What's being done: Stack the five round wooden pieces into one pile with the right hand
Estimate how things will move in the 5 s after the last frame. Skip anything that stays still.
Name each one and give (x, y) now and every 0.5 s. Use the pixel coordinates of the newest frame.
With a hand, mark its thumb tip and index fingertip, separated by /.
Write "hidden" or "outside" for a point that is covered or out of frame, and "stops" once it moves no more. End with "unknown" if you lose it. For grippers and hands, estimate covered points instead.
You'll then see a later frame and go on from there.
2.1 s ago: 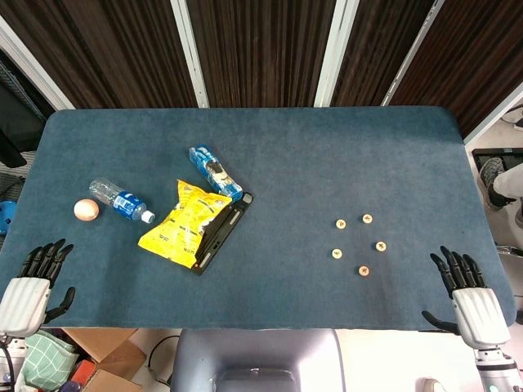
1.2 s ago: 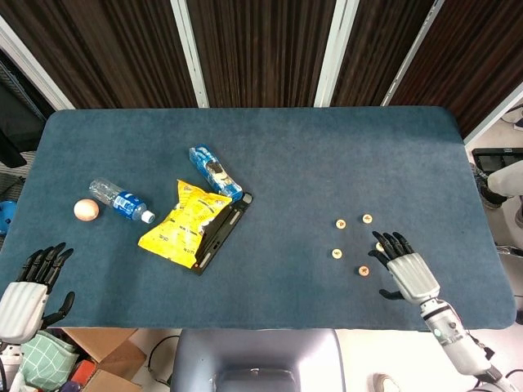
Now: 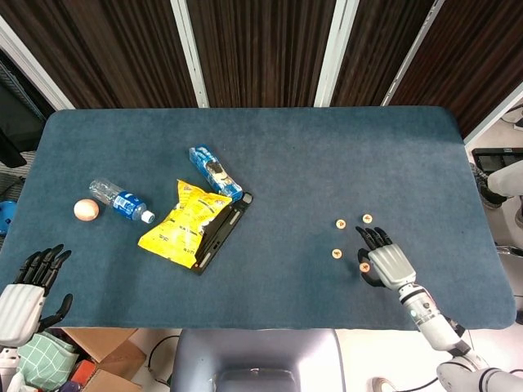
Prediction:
round wooden chess piece: (364, 267) (343, 250) (337, 253) stops
round wooden chess piece: hidden hidden (381, 247) (381, 247) hidden (381, 247) (381, 247) hidden (382, 247) (375, 245) (342, 243)
right robot hand: (364, 274)/(362, 261) (342, 257)/(340, 244) (336, 260)/(334, 247) (337, 261)/(330, 243) (347, 262)/(340, 240) (343, 265)/(336, 243) (347, 267)/(340, 245) (370, 259)/(365, 238) (381, 256)/(379, 241) (375, 251)/(372, 239) (343, 249)/(339, 237)

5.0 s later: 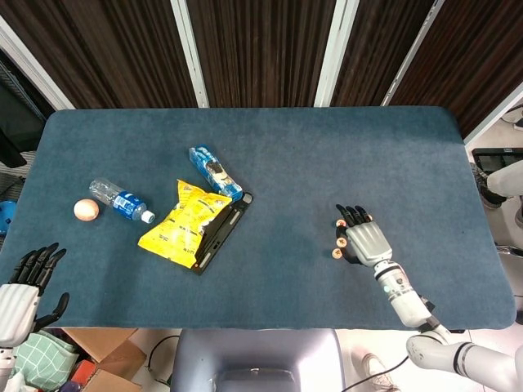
round wooden chess piece: (342, 243) (338, 248) stops
round wooden chess piece: (341, 224) (341, 224) (341, 224) (341, 224) (341, 224) (341, 224) (341, 224) (334, 226) (335, 245) (338, 252) (338, 251)
right robot hand: (343, 249)/(339, 237) (339, 255)/(335, 243) (342, 256)/(337, 242) (350, 246)/(342, 224) (351, 231)/(348, 208) (342, 230)/(341, 216) (341, 230)/(339, 218) (334, 233)/(332, 220) (336, 252)/(333, 239) (339, 259)/(336, 246) (347, 253)/(343, 236)

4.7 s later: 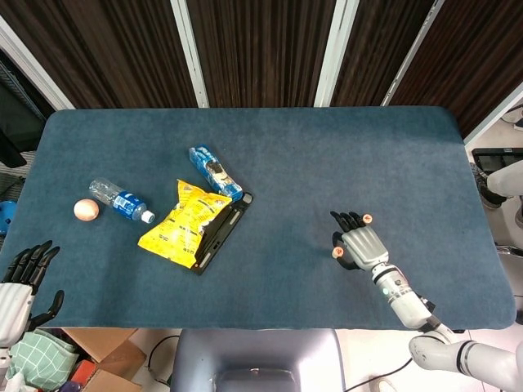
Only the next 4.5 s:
round wooden chess piece: (367, 219) (367, 219) (367, 219) (367, 219) (367, 219) (361, 220) (345, 230) (336, 245) (337, 250) (337, 250)
right robot hand: (339, 259)/(336, 246) (352, 249)/(348, 230) (366, 235)/(363, 215) (372, 225)/(372, 210) (368, 226)/(366, 213) (360, 227)/(359, 214) (343, 237)/(342, 225) (334, 253)/(331, 240) (336, 256)/(333, 245) (340, 255)/(332, 235)

